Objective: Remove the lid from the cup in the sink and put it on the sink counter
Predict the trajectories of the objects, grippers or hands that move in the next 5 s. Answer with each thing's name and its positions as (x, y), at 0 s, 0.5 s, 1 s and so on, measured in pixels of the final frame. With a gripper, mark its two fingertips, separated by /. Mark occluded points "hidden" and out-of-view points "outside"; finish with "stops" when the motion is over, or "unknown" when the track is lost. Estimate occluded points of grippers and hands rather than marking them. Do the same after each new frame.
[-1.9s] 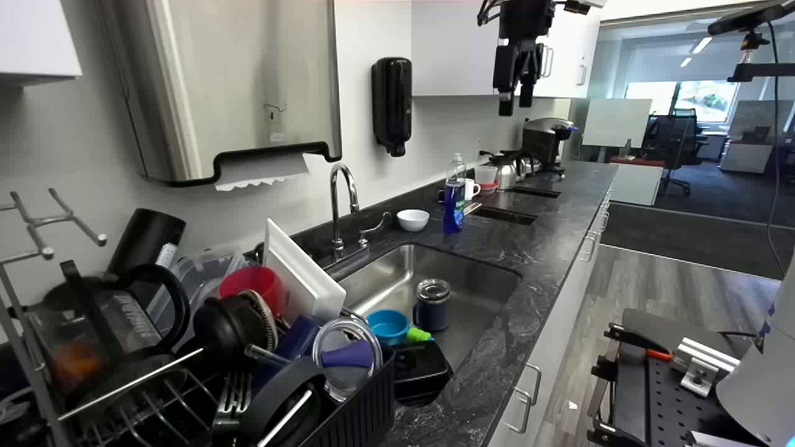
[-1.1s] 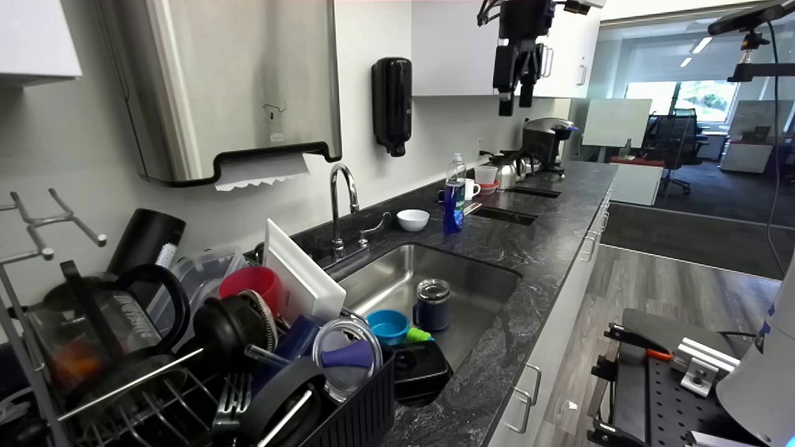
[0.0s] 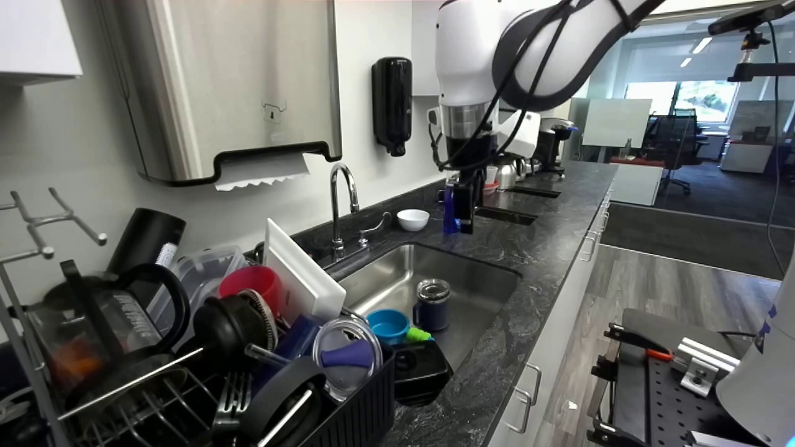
gripper: (475, 206)/(466, 231) (464, 233)/(459, 264) (459, 241)/(453, 273) (458, 248)/(452, 281) (446, 271)/(445, 305) (440, 279)/(443, 314) (436, 278)/(440, 311) (433, 271)/(436, 303) (432, 273)/(436, 305) (433, 282)/(435, 301) (434, 290)/(434, 293)

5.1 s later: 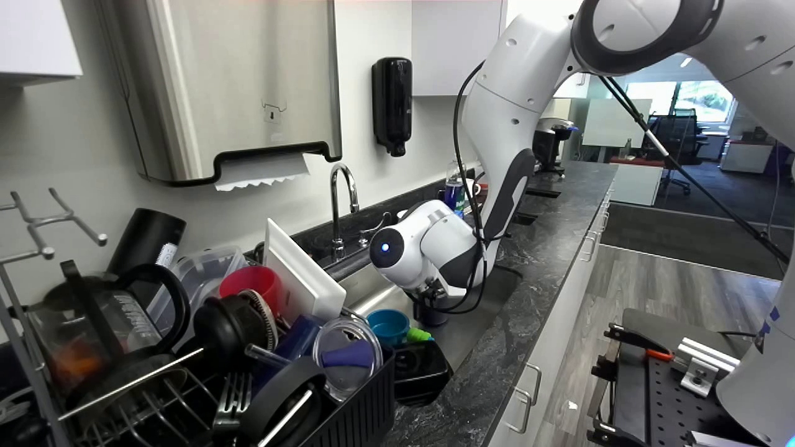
clear round plastic lid: hidden hidden (434, 282) (444, 282) (463, 296) (479, 305) (493, 301) (500, 308) (506, 314) (509, 319) (511, 322)
gripper: (434, 290)/(434, 293) (430, 285)/(430, 287) (434, 274)/(434, 277) (448, 283)/(448, 287) (454, 295)/(452, 298) (466, 303)/(464, 306) (479, 299)/(476, 302) (485, 306)/(483, 309) (490, 313)/(487, 316) (492, 319)/(489, 321) (493, 321)/(490, 324)

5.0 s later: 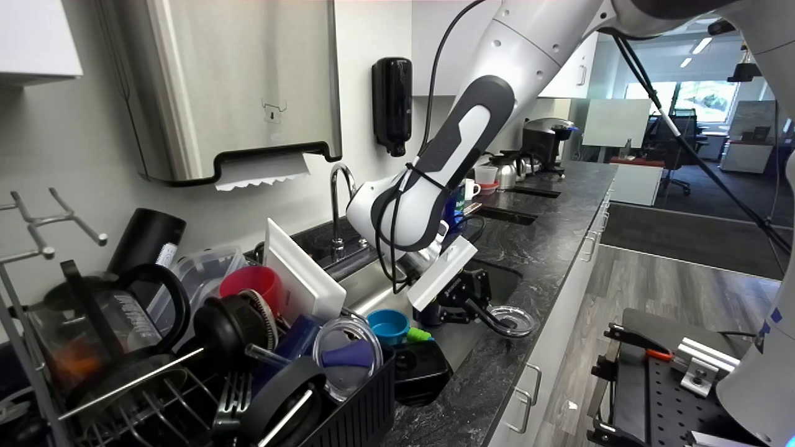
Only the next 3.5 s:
gripper: (493, 321)/(490, 324) (498, 325)/(495, 328) (498, 326)/(496, 329) (501, 318)/(487, 334) (495, 299)/(466, 330) (486, 280)/(458, 312) (473, 254)/(452, 286) (470, 241)/(457, 270)

